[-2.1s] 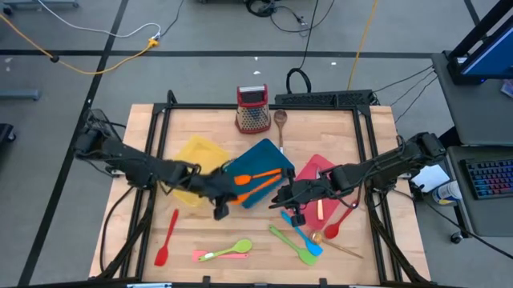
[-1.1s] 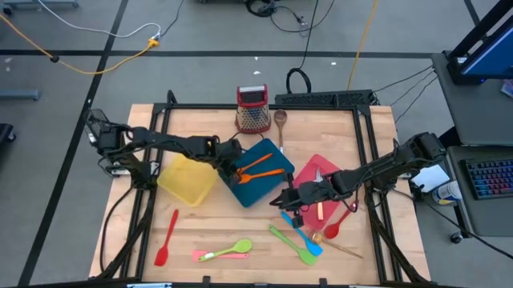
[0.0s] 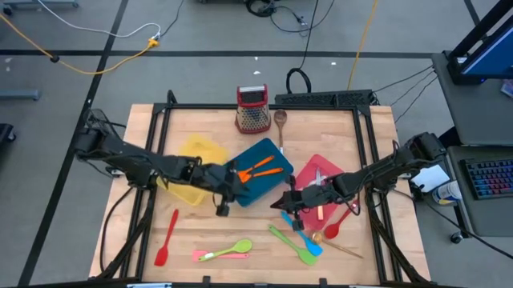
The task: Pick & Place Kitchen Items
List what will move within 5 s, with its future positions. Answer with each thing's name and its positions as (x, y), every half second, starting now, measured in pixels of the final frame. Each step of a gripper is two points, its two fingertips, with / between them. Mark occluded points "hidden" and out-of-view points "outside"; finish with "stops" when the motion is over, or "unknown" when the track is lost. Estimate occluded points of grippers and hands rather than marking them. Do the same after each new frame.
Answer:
robot's left gripper: (251, 192)/(250, 197) (268, 212)/(268, 213) (273, 226)/(273, 226) (276, 228)/(275, 228) (275, 227)/(275, 227) (274, 230)/(274, 231) (272, 230)/(272, 230) (273, 228)/(273, 228) (273, 225)/(273, 225) stops
robot's right gripper: (271, 208)/(271, 208) (280, 216)/(280, 216) (297, 234)/(297, 234) (316, 259)/(316, 259) (316, 263)/(319, 260) (315, 268)/(320, 266) (307, 264)/(311, 262) (300, 268)/(304, 267) (298, 268)/(300, 265) (296, 270)/(299, 266) (300, 268)/(304, 265)

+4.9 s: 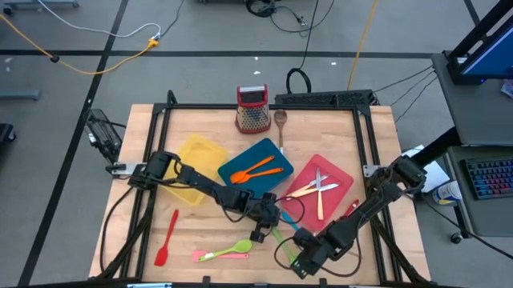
green spatula: (287, 251) (287, 252) (286, 252) (286, 253) (287, 253) (290, 250) (294, 246) (297, 245) stops
robot's left gripper: (273, 223)/(273, 223) (273, 229)/(273, 229) (271, 239)/(271, 239) (274, 236)/(272, 238) (280, 233)/(274, 241) (276, 232)/(275, 234) (280, 231)/(278, 235) stops
robot's right gripper: (302, 265)/(305, 261) (295, 272)/(297, 268) (294, 273)/(296, 269) (294, 273)/(296, 269) (296, 275)/(298, 271) (296, 274)/(299, 270) (312, 268)/(315, 265) (312, 265)/(315, 263) (307, 258)/(310, 258) (310, 263)/(313, 261) (291, 267)/(292, 265)

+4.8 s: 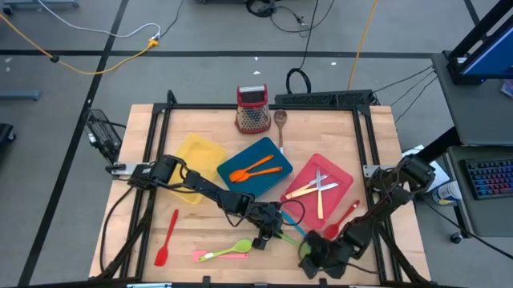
green spatula: (298, 244) (298, 244) (298, 244) (298, 243) (298, 238) (296, 236) (292, 233) (269, 224) (254, 192) (254, 173) (255, 172)
blue spatula: (304, 234) (304, 234) (304, 234) (304, 234) (304, 230) (304, 228) (304, 226) (302, 223) stops
robot's left gripper: (279, 235)/(277, 238) (279, 234)/(277, 237) (280, 232)/(279, 235) (281, 231)/(280, 234) (280, 228)/(279, 231) (278, 232)/(277, 235) (273, 238)/(272, 241) (254, 188)/(254, 191) (219, 182)/(221, 185) (217, 192)/(219, 194) (217, 192)/(220, 195)
robot's right gripper: (299, 267)/(302, 265) (302, 257)/(304, 254) (314, 256)/(315, 254) (313, 251)/(315, 247) (309, 243)/(310, 236) (310, 232)/(310, 228) (305, 235)/(305, 234) (281, 219)/(280, 218) (265, 185)/(264, 184) (263, 159)/(263, 158) (265, 164)/(264, 163)

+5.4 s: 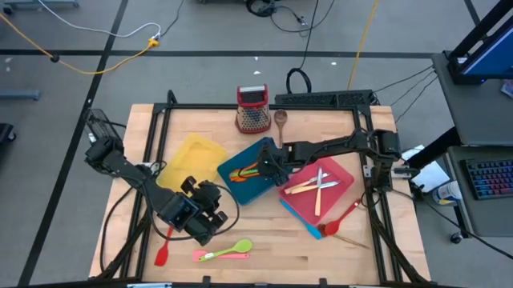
blue spatula: (301, 220) (301, 220) (301, 220) (301, 220) (301, 220) (301, 220) (301, 220) (299, 220) (298, 221) (290, 221) (281, 221)
robot's left gripper: (217, 192)/(220, 195) (210, 201)/(212, 204) (217, 212)/(218, 216) (231, 225)/(230, 229) (235, 218)/(234, 221) (239, 206)/(239, 210) (241, 201)/(241, 205) (241, 198)/(241, 202) stops
robot's right gripper: (265, 164)/(264, 160) (262, 173)/(261, 166) (261, 206)/(259, 198) (257, 218)/(254, 207) (279, 239)/(279, 227) (297, 248)/(301, 238) (318, 245)/(326, 238) (318, 239)/(324, 231) (312, 234)/(318, 226) (312, 236)/(313, 233) (305, 242)/(305, 240)

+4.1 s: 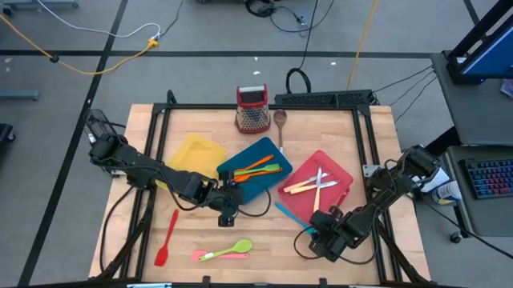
blue spatula: (298, 221) (288, 221) (279, 221) (268, 217) (257, 191) (255, 170) (258, 170) stops
robot's left gripper: (242, 197)/(242, 200) (242, 197)/(242, 200) (242, 197)/(242, 200) (243, 202)/(243, 206) (230, 197)/(232, 201) (228, 202)/(229, 205) (228, 201)/(230, 204) (221, 214)/(223, 217) (196, 228)/(198, 231) (186, 234)/(188, 238) (219, 238)/(222, 249)
robot's right gripper: (311, 235)/(316, 227) (312, 236)/(313, 235) (301, 244)/(301, 243) (284, 220)/(284, 219) (274, 185)/(274, 184) (273, 166)/(272, 165) (277, 167)/(276, 161) (263, 168)/(263, 161) (257, 199)/(256, 191) (259, 212)/(258, 204) (259, 212)/(258, 204)

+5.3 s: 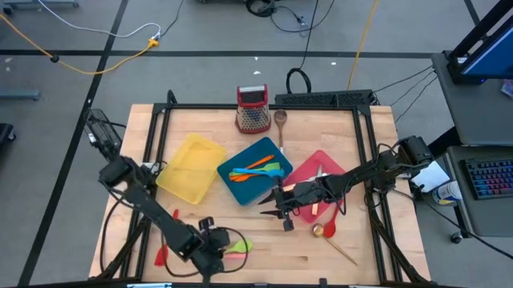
lime green spoon: (228, 250) (226, 246) (224, 242) (212, 214) (202, 186) (208, 184) stops
robot's left gripper: (223, 241)/(225, 250) (224, 246)/(225, 253) (225, 242)/(225, 245) (214, 212)/(215, 214) (196, 178)/(198, 180) (184, 169)/(184, 169) (189, 168)/(190, 169) (215, 187)/(217, 189) (215, 176)/(216, 178) (212, 162)/(217, 169) (211, 159)/(217, 168)

